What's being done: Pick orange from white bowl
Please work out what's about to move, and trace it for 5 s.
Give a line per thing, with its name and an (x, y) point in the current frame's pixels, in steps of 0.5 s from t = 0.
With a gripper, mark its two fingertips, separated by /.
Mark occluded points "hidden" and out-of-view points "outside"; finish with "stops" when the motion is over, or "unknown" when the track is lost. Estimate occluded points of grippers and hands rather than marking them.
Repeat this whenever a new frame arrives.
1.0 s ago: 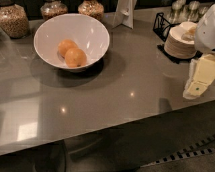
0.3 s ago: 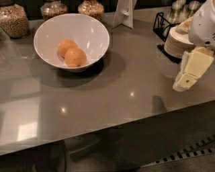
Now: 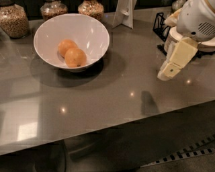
robot gripper: (162, 78)/(166, 22) (132, 64)/(142, 13) (120, 59)/(133, 9) (108, 55)/(123, 12) (93, 48)/(111, 11) (90, 47)/(108, 13) (82, 46)/(102, 15) (69, 42)/(90, 13) (56, 37)/(78, 10) (58, 38)/(79, 23) (60, 44)/(81, 34)

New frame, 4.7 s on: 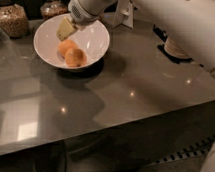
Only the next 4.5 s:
robot gripper: (60, 39)/(81, 29) (59, 46)/(81, 37) (60, 52)/(83, 42) (62, 57)/(87, 46) (63, 62)/(90, 49) (65, 64)/(91, 50) (66, 64)/(90, 51) (67, 64)/(89, 52) (68, 62)/(87, 51) (66, 59)/(85, 47)

